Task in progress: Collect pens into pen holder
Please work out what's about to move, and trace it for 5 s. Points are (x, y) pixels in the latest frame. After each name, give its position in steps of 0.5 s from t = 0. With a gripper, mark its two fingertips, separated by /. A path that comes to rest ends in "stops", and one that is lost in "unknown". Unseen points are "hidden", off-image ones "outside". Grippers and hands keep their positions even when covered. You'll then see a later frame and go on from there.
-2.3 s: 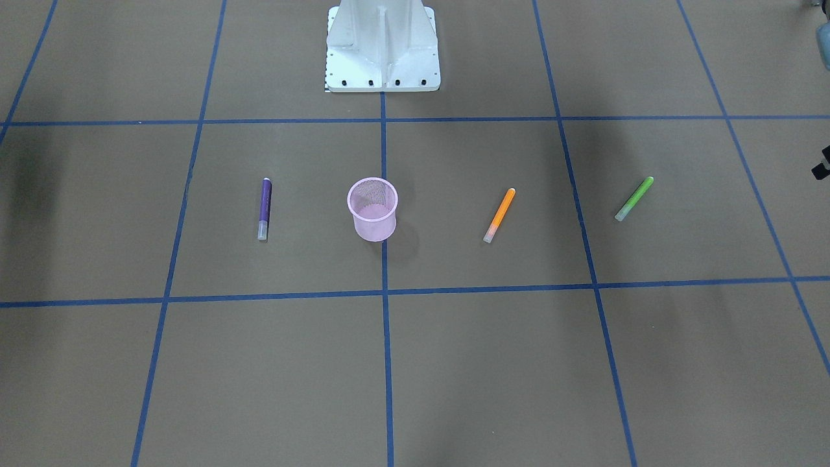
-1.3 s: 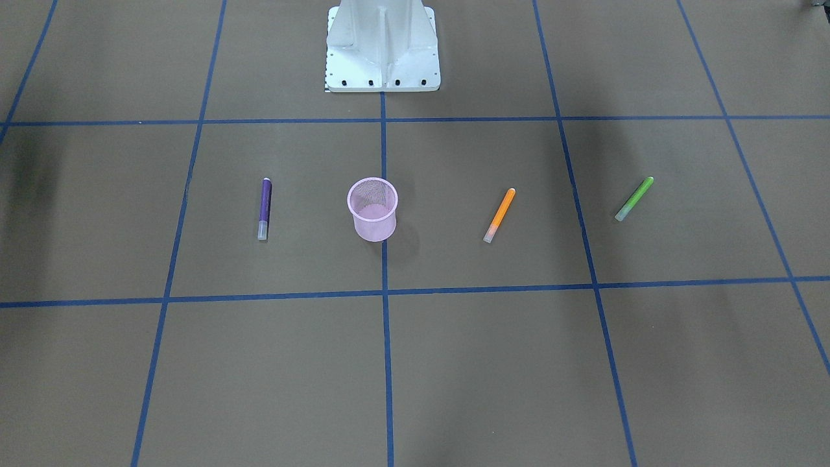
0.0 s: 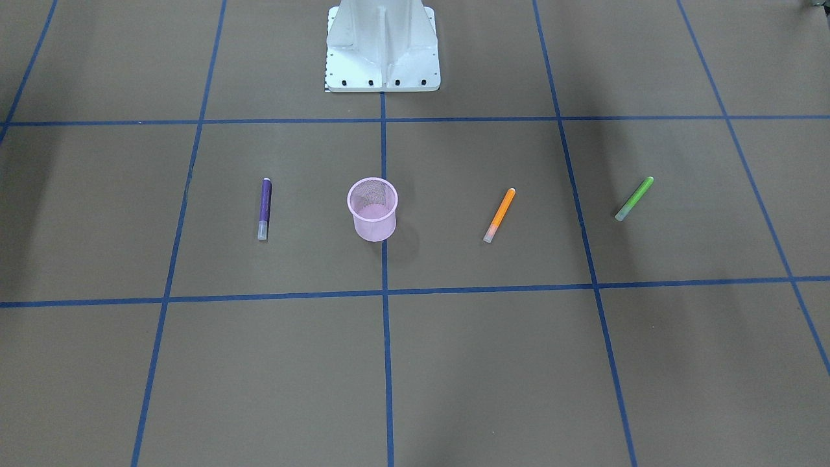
robot's left gripper: outside outside outside outside outside outside outside outside outside outside/(815, 154) (788, 178)/(745, 163)
robot's right gripper: outside outside outside outside outside outside outside outside outside outside (111, 241)/(103, 239)

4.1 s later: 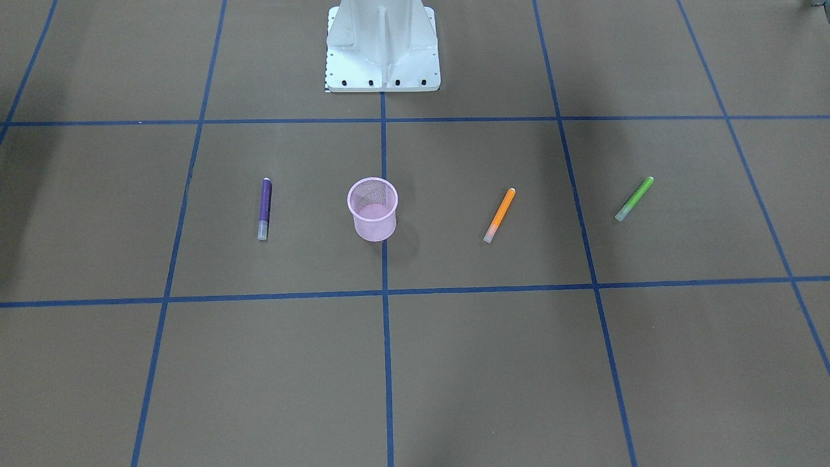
yellow highlighter pen: hidden hidden hidden (314, 206) (332, 207) (352, 208) (371, 209) stops
robot's left gripper: outside outside/(801, 154) (780, 180)/(737, 164) (772, 182)/(728, 165) (771, 183)/(727, 166) (770, 183)/(726, 166) (771, 191)/(725, 174) (703, 219)/(655, 200) (698, 227)/(655, 206) (675, 216)/(643, 196) (653, 210)/(615, 187)
robot's right gripper: outside outside (154, 239)/(146, 236) (306, 214)/(299, 212) (349, 210)/(341, 208) (355, 208)/(347, 207) (371, 200)/(335, 194) (308, 195)/(260, 188) (190, 220)/(135, 213) (155, 227)/(100, 220) (150, 228)/(96, 221)

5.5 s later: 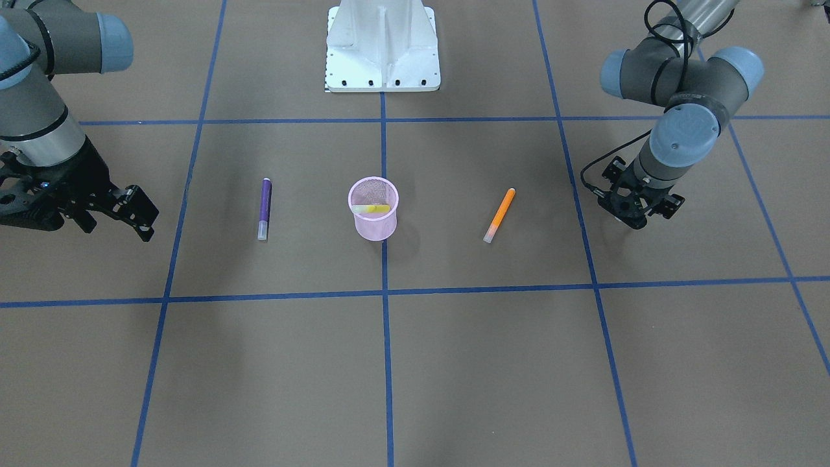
green highlighter pen: (634, 198) hidden hidden hidden (626, 196) (563, 195) (479, 194) (395, 193) (374, 193) (370, 199) (370, 206)
robot's left gripper: (649, 212)/(614, 188) (646, 211)/(616, 190) (642, 208)/(621, 194) (636, 204)/(629, 199) (632, 202)/(625, 197) (578, 196)/(571, 192) (471, 179)/(464, 173) (395, 194)/(388, 189) (373, 197)/(367, 191) (369, 193)/(363, 188) (367, 202)/(360, 196)

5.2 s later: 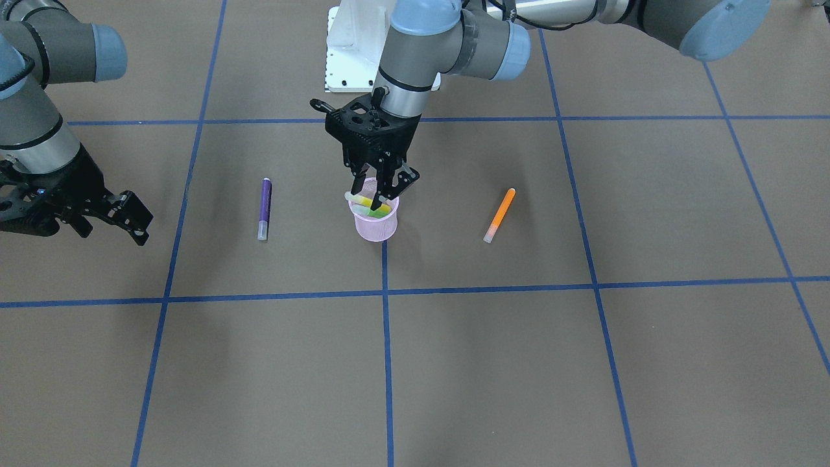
robot's left gripper: (372, 208)/(356, 195) (396, 211)/(361, 192) (479, 204)/(442, 191) (506, 193)/(468, 180) (509, 194)/(470, 182) (515, 194)/(476, 182) (518, 195)/(480, 183) (519, 195)/(480, 182) stops
robot's right gripper: (143, 242)/(91, 235) (163, 238)/(112, 234) (232, 210)/(187, 209) (257, 198)/(213, 196) (277, 189)/(232, 188) (279, 198)/(234, 196) (282, 213)/(238, 211) (282, 219)/(240, 217) (274, 219)/(253, 218) stops

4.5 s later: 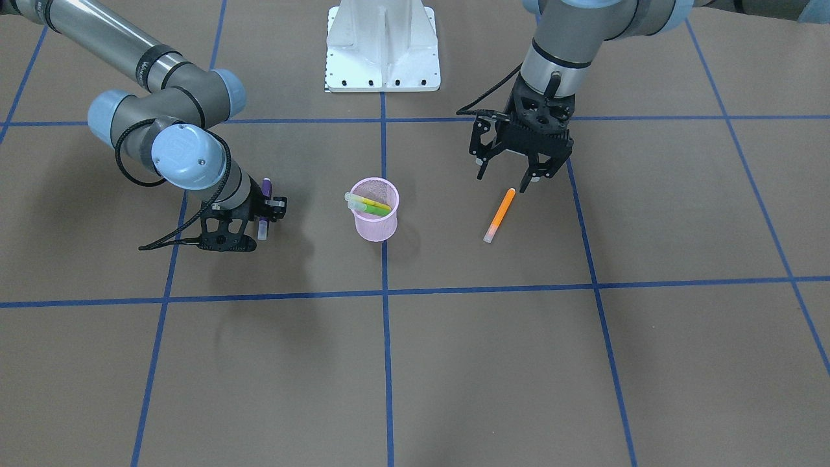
purple highlighter pen: (265, 209) (266, 209) (268, 209) (278, 210) (298, 212) (317, 213) (341, 208) (362, 205) (370, 213) stops
robot's left gripper: (519, 190)/(480, 177) (519, 189)/(481, 176) (519, 189)/(480, 176) (519, 188)/(480, 175) (521, 190)/(483, 178) (551, 198)/(513, 186) (575, 203)/(535, 192) (580, 204)/(540, 194) (582, 206)/(541, 196) (574, 218)/(534, 209) (543, 218)/(505, 206)
robot's right gripper: (275, 219)/(254, 218) (273, 218)/(258, 217) (270, 217)/(262, 217) (280, 219)/(271, 218) (288, 222)/(280, 220) (317, 221)/(308, 218) (349, 221)/(340, 218) (363, 208)/(355, 205) (369, 205)/(357, 200) (371, 200)/(331, 187) (255, 216)/(201, 203)

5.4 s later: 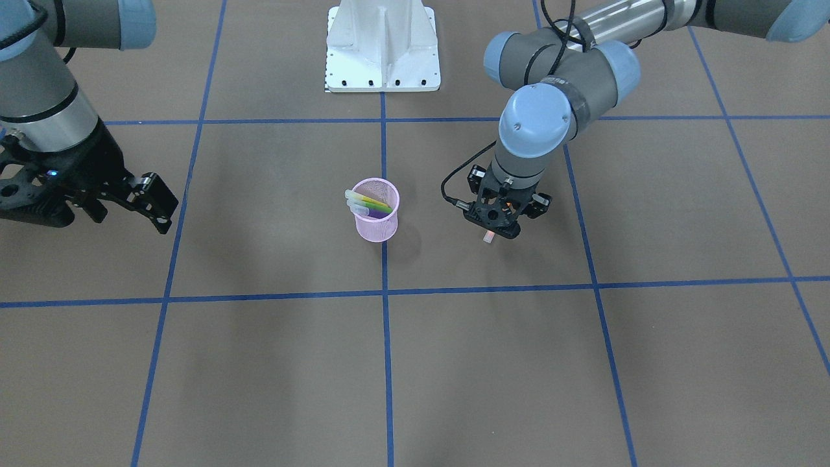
robot's left gripper: (515, 215)/(488, 203) (514, 222)/(488, 206) (518, 228)/(483, 207) (513, 230)/(487, 215) (510, 228)/(486, 213) (509, 227)/(487, 214) (509, 227)/(488, 214) (508, 226)/(490, 216) (507, 226)/(492, 216) (503, 223)/(495, 219) (491, 220)/(484, 216)
robot's right gripper: (167, 229)/(108, 219) (130, 240)/(69, 230) (120, 243)/(59, 233) stops

